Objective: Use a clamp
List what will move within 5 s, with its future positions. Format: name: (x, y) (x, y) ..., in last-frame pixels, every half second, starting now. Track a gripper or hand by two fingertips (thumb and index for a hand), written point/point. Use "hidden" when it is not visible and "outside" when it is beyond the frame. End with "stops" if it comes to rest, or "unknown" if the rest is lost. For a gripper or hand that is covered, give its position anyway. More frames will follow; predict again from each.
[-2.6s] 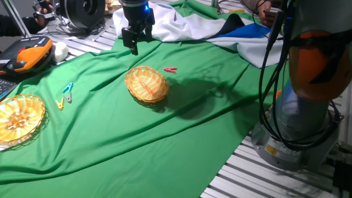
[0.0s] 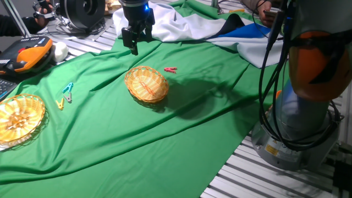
human hand on the left: (45, 10)/(51, 6) (45, 10)/(51, 6) (45, 10)/(51, 6) (45, 10)/(51, 6) (45, 10)/(51, 6) (45, 10)/(51, 6) (45, 10)/(51, 6) (45, 10)/(51, 6) (40, 8)/(45, 3) (33, 5)/(37, 1) outside
gripper: (136, 53)/(150, 39) (136, 53)/(150, 39) (136, 53)/(150, 39) (138, 54)/(148, 40) (142, 53)/(146, 44) (144, 50)/(145, 48) stops

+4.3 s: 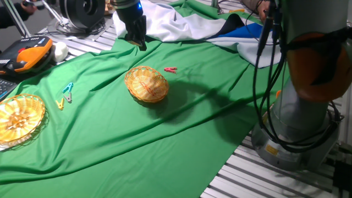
gripper: (144, 49)/(144, 49) (144, 49)/(144, 49) (144, 49)/(144, 49) (148, 50)/(150, 46) (158, 49)/(160, 44) (160, 49)/(162, 45) (161, 47)/(161, 47) (161, 47)/(161, 47) (164, 53)/(166, 47) (166, 61)/(170, 50) (171, 67)/(175, 56)

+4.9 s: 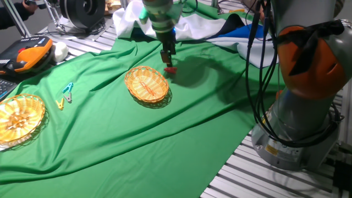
red clothespin: (171, 70) (171, 70) (171, 70) (171, 70) (170, 70) (170, 70) (169, 70) (167, 70) (166, 68) (164, 67) (162, 68)
gripper: (170, 65)/(174, 54) (173, 71)/(177, 60) (174, 73)/(177, 62) (174, 73)/(176, 66) (175, 74)/(177, 67) (176, 73)/(177, 69) (176, 72)/(176, 70) (174, 71)/(174, 70) (173, 69)/(173, 68) (171, 68)/(172, 67) (170, 68)/(171, 67)

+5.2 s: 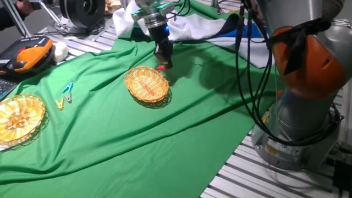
red clothespin: (162, 68) (161, 69) (162, 71) (163, 72) (164, 74) (165, 75) (165, 76) (164, 77) stops
gripper: (169, 68)/(170, 67) (169, 69)/(170, 68) (169, 69)/(170, 69) (169, 72)/(170, 71) (171, 75)/(172, 74) (172, 75)/(173, 74) (171, 75)/(173, 74) (170, 76)/(171, 76) (169, 77)/(170, 76) stops

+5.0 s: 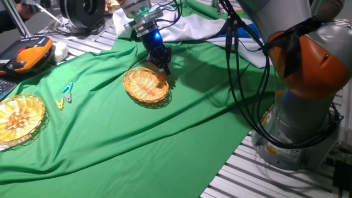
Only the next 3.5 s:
gripper: (167, 75)/(168, 74) (167, 75)/(168, 74) (166, 75)/(168, 74) (165, 76)/(169, 73) (164, 76)/(169, 72) (164, 69)/(169, 66) (166, 58)/(166, 58) (165, 55)/(165, 55)

